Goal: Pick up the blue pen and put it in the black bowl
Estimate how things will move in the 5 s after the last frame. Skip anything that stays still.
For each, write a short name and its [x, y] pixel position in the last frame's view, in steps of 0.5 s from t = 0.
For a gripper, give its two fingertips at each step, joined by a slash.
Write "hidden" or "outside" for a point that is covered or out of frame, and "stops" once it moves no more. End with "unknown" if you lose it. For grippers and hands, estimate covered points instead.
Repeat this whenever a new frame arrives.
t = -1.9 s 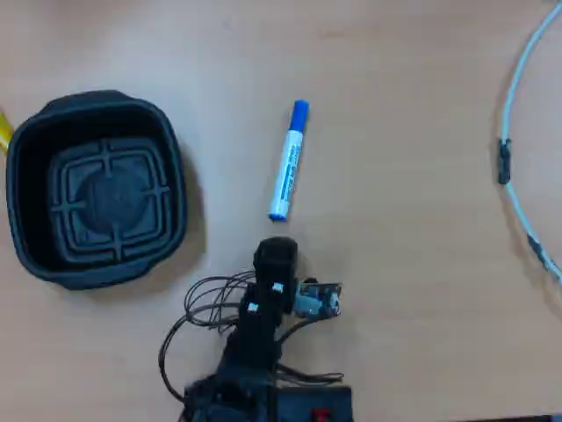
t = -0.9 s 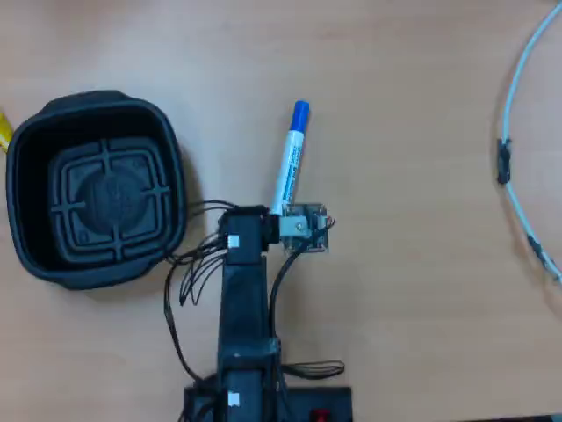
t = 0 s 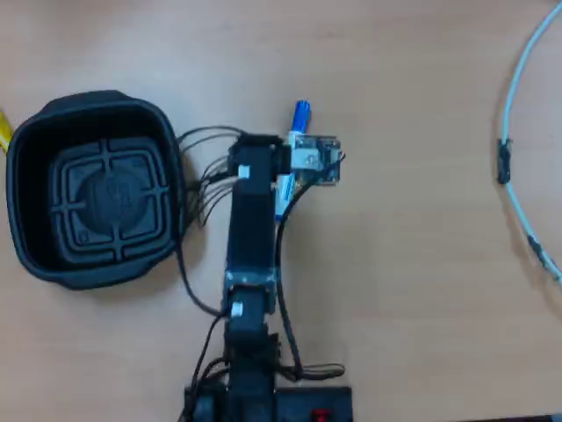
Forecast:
blue and white marker pen: [291, 160] [295, 162] [294, 161] [293, 161] [293, 161] [293, 161] [293, 162] [294, 165] [293, 167] [290, 174] [289, 180]
black robot gripper: [251, 164]/[267, 165] [258, 162]/[285, 165] [265, 162]/[296, 168] [269, 162]/[303, 170] [268, 164]/[303, 172] [268, 161]/[304, 170] [272, 162]/[304, 171] [280, 162]/[301, 171] [282, 164]/[299, 173] [283, 169]/[298, 178] [281, 174]/[295, 185]

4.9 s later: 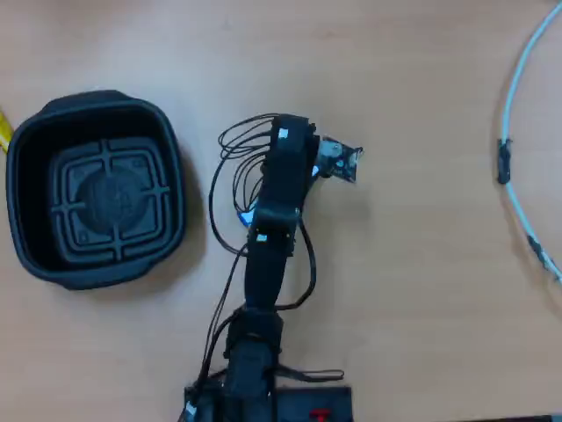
blue and white marker pen: [290, 181] [285, 178] [283, 174] [241, 162] [170, 178] [137, 176] [103, 174] [101, 185] [114, 196] [122, 198] [130, 200]
black robot gripper: [283, 174]/[297, 185] [274, 173]/[286, 186] [267, 171]/[279, 186] [232, 160]/[249, 170] [161, 178]/[178, 181] [127, 178]/[144, 182] [94, 178]/[110, 182] [91, 184]/[107, 191] [94, 198]/[119, 195] [92, 200]/[118, 192] [90, 202]/[118, 189]

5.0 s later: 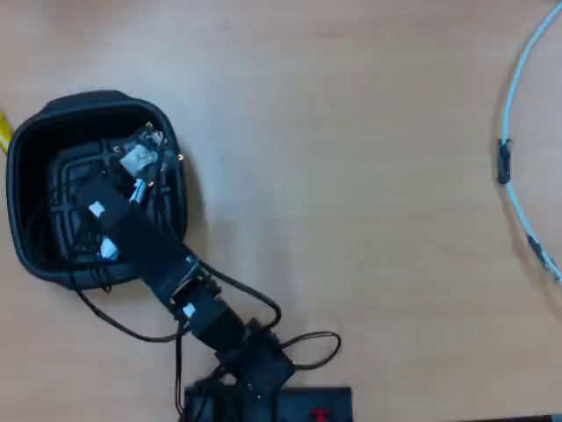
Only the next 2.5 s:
black robot gripper: [90, 202]/[118, 189] [181, 165]/[207, 161] [238, 177]/[260, 179] [267, 222]/[282, 225] [265, 258]/[276, 260] [264, 280]/[273, 281]

